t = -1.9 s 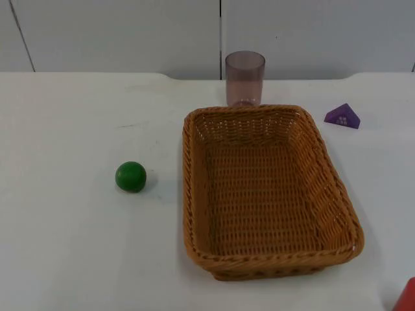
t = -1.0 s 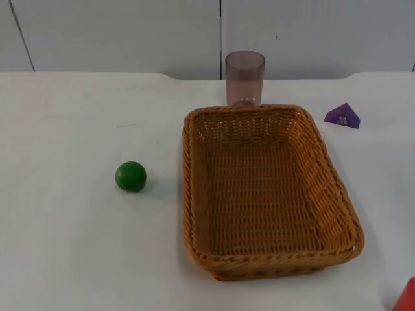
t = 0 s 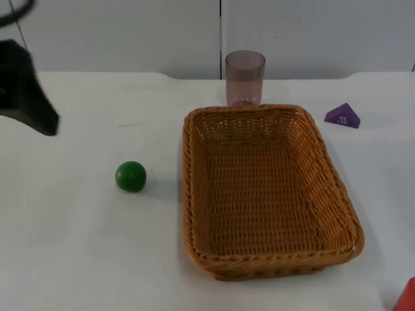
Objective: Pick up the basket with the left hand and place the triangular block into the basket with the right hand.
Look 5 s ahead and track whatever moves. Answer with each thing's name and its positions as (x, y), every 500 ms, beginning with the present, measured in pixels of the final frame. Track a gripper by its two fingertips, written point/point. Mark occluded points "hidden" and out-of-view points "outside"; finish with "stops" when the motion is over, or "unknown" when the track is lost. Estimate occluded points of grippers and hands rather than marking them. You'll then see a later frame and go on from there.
brown wicker basket: (266, 192) (266, 192) (266, 192) (266, 192) (266, 195) (271, 147) (213, 177) (163, 207) (155, 208) stops
left gripper: (0, 140)/(53, 133) (115, 153)/(187, 148) (144, 178)/(213, 171) (170, 197)/(227, 189) (190, 198)/(213, 198) (186, 145)/(205, 150) (126, 166)/(149, 172) (79, 201)/(105, 207) (72, 205)/(99, 211) stops

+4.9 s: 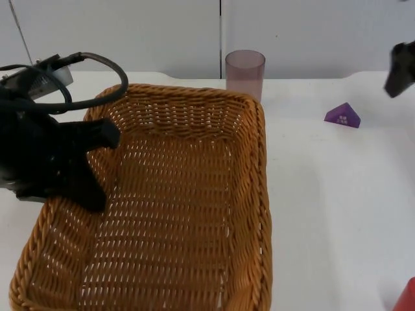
purple triangular block: (343, 117) (343, 117) (343, 117) (353, 102) (382, 39) (393, 27) (324, 69) (241, 111) (207, 161) (207, 173) (209, 173)
right gripper: (390, 95)/(412, 83) (326, 121)/(347, 110) (327, 126)/(345, 114) (340, 111)/(352, 100) (370, 46)/(379, 36) (379, 34)/(390, 22) (310, 78)/(322, 65) (228, 119)/(239, 107) (194, 170)/(205, 157) (195, 94)/(222, 77) outside

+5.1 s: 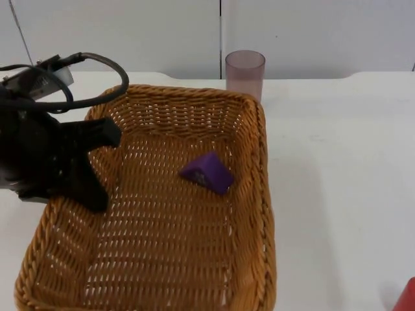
brown wicker basket: (159, 206) (206, 203) (253, 200) (271, 199) stops
purple triangular block: (209, 173) (245, 174) (281, 176) (295, 177) stops
left gripper: (76, 205)/(102, 210) (127, 200)/(150, 205) (179, 196)/(198, 200) (189, 189)/(233, 182) (155, 130)/(222, 120) (80, 78)/(163, 72) (0, 87)/(90, 73) outside outside outside outside

